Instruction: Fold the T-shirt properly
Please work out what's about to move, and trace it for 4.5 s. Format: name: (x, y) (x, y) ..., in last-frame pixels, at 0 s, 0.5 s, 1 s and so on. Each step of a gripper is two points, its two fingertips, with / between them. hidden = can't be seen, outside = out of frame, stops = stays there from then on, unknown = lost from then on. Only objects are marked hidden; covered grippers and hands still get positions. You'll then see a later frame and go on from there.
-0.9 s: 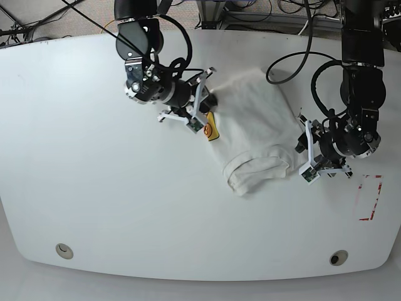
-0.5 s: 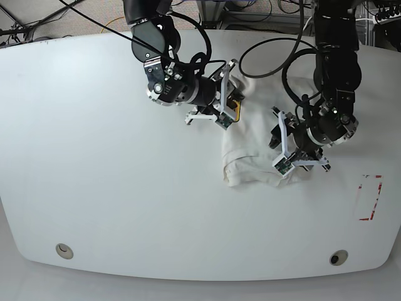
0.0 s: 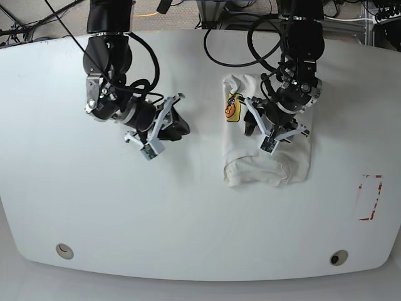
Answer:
white T-shirt with yellow print: (268, 130) (278, 129) (337, 125) (389, 118) (397, 112) stops
robot's left gripper: (266, 148)/(251, 141) (289, 140)/(274, 136) (337, 131)/(323, 129) outside/(393, 116) outside (350, 154)/(335, 151) (326, 84)/(309, 82) (296, 4)/outside outside (295, 4)/(283, 3)
robot's right gripper: (190, 134)/(184, 138) (154, 144)/(147, 147) (155, 141)/(149, 144) (154, 144)/(148, 147) (140, 144)/(133, 147) (111, 144)/(104, 147) (105, 81)/(98, 83) (123, 8)/(117, 9) outside (155, 5)/(151, 5)

